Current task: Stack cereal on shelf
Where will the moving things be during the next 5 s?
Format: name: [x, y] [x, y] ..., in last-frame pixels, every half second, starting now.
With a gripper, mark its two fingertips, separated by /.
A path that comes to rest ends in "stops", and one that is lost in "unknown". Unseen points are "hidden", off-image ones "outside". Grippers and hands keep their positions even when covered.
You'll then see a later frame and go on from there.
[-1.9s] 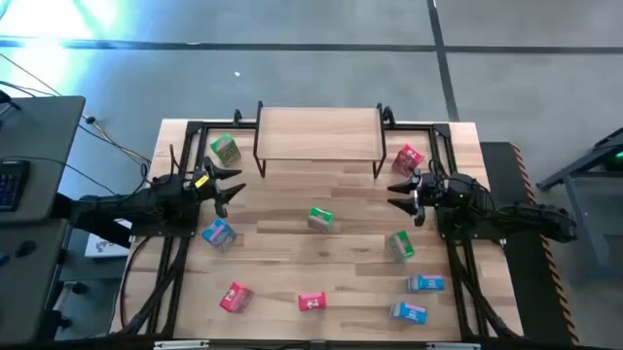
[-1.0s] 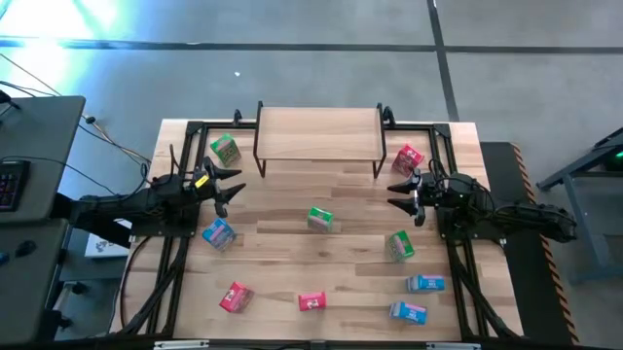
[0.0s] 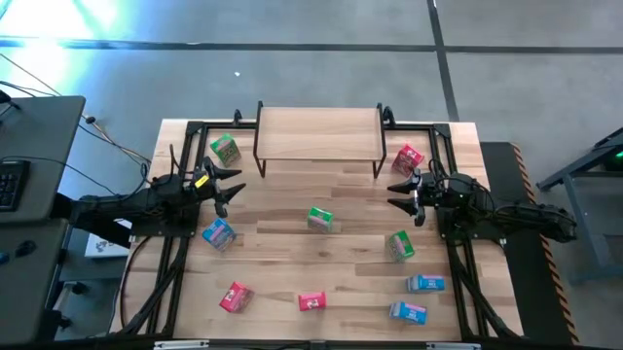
robot's right gripper: [387, 200]/[386, 190] [387, 200]/[386, 189] [387, 200]/[386, 190] [387, 200]/[386, 190] [387, 200]/[386, 189] [390, 195]/[389, 185] [400, 187]/[399, 174] [386, 181]/[386, 167] [363, 173]/[365, 159] [339, 202]/[342, 189] [323, 214]/[327, 201]

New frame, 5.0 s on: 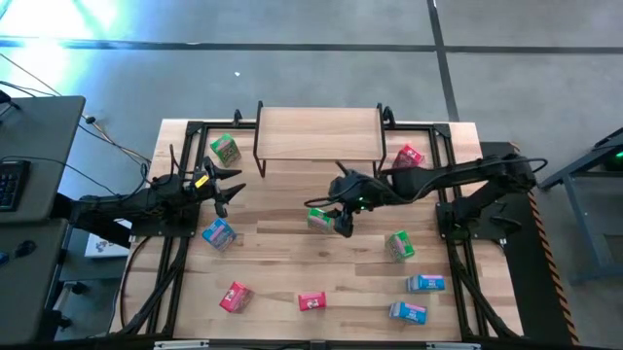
green cereal box: [320, 219] [320, 219] [320, 219] [320, 219] [319, 220] [325, 207] [339, 166] [353, 132] [363, 116] stops
robot's right gripper: [323, 214]/[327, 201] [318, 219]/[322, 207] [317, 224]/[322, 209] [318, 223]/[322, 213] [318, 221]/[322, 213] [326, 210]/[328, 202] [333, 172]/[334, 163] [357, 130]/[358, 122] [366, 114]/[366, 106] stops

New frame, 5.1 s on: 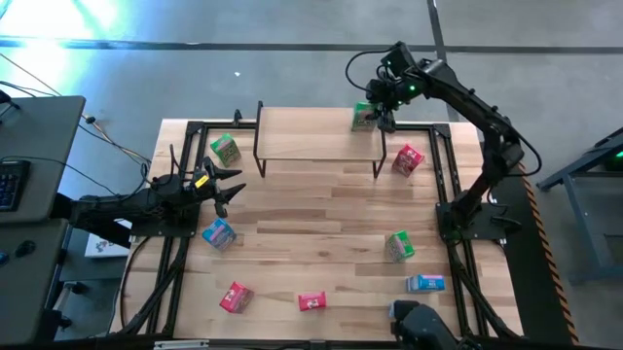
robot's left gripper: [243, 173]/[247, 185] [243, 173]/[247, 185] [243, 173]/[247, 185] [243, 173]/[247, 185] [243, 173]/[247, 185] [243, 173]/[247, 185] [243, 173]/[247, 185] [243, 173]/[247, 185] [241, 170]/[241, 176] [219, 153]/[213, 159] [214, 149]/[209, 157]
robot's right gripper: [366, 119]/[366, 109] [365, 117]/[366, 107] [366, 117]/[366, 106] [365, 115]/[366, 101] [369, 103]/[372, 88] [374, 102]/[379, 87] [376, 133]/[380, 119] [360, 163]/[363, 149] [341, 170]/[343, 154] [335, 178]/[337, 162] [342, 194]/[343, 178]

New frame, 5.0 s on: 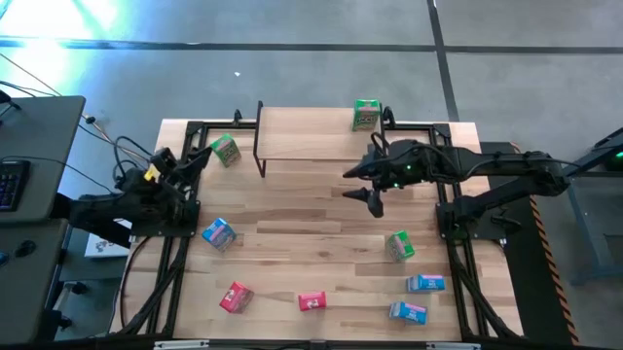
robot's left gripper: [214, 149]/[209, 157] [221, 141]/[221, 150] [224, 151]/[224, 159] [209, 157]/[208, 166] [214, 176]/[213, 182] [210, 188]/[215, 194] [206, 191]/[213, 198] [204, 205]/[212, 212] [204, 216]/[213, 223] [208, 222]/[218, 230] [208, 223]/[220, 232]

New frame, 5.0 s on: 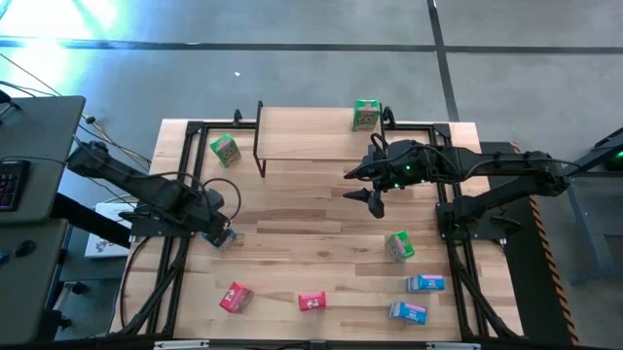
blue cereal box: [219, 234] [219, 235] [220, 235] [230, 224] [240, 191] [250, 145] [268, 107] [278, 101] [278, 108] stops
robot's left gripper: [208, 223]/[220, 232] [212, 225]/[222, 233] [215, 227]/[220, 232] [223, 217]/[226, 223] [227, 183]/[230, 190] [238, 138]/[241, 146] [258, 97]/[260, 105] [269, 95]/[270, 103] [270, 104]/[271, 112] stops

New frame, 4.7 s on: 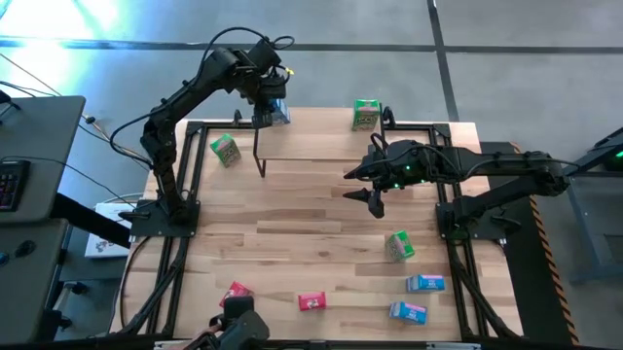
robot's left gripper: [271, 105]/[272, 112] [272, 105]/[272, 112] [272, 107]/[272, 114] [272, 105]/[273, 116] [272, 103]/[273, 116] [269, 95]/[271, 108] [264, 90]/[268, 104] [264, 109]/[267, 125] [266, 139]/[267, 156] [263, 164]/[265, 180] [261, 173]/[265, 188]

